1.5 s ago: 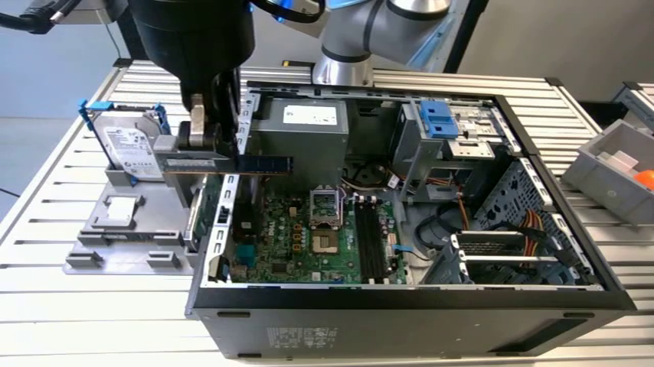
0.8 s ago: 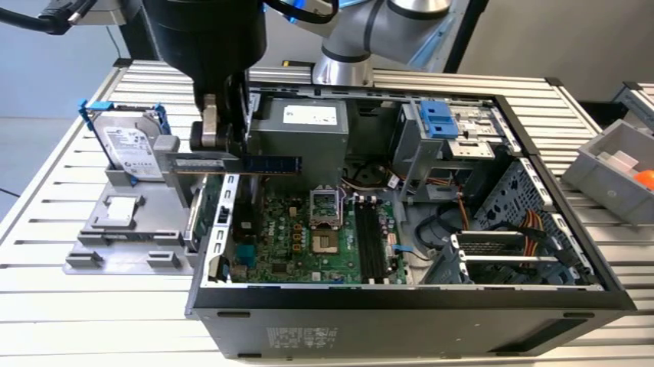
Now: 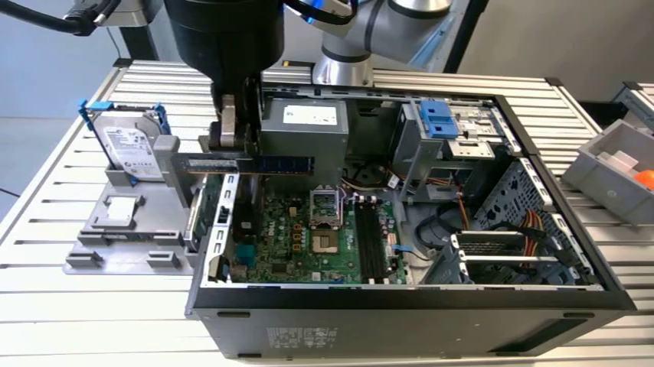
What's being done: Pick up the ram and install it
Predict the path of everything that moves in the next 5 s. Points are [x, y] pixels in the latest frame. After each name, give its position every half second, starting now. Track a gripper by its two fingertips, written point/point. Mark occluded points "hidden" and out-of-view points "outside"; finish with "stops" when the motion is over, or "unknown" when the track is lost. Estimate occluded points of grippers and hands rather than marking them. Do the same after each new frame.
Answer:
RAM stick: [248, 165] [256, 165] [264, 165] [271, 165] [280, 165] [288, 165] [294, 165] [301, 164] [311, 164] [318, 164] [326, 164]
gripper: [252, 163]/[252, 163] [260, 164]/[260, 164] [268, 164]/[268, 164] [277, 164]/[277, 164] [284, 164]/[284, 164] [291, 164]/[291, 164] [297, 164]/[297, 164] [304, 164]/[304, 164] [312, 165]/[312, 165] [321, 165]/[321, 165] [329, 165]/[329, 165]

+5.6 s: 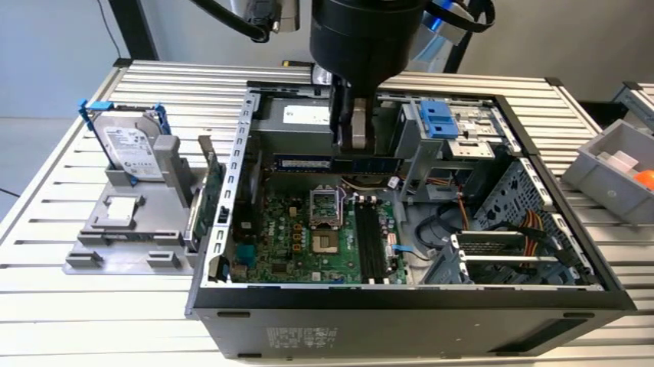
RAM stick: [337, 164] [350, 165] [361, 165] [369, 165] [376, 165] [384, 165] [391, 165] [398, 164] [402, 162] stops
gripper: [339, 165]/[339, 165] [356, 165]/[356, 165] [364, 165]/[364, 165] [371, 166]/[371, 166] [378, 166]/[378, 166] [385, 166]/[385, 166] [393, 166]/[393, 166] [400, 166]/[400, 166] [403, 163]/[403, 163] [405, 159]/[405, 159] [406, 158]/[406, 158]

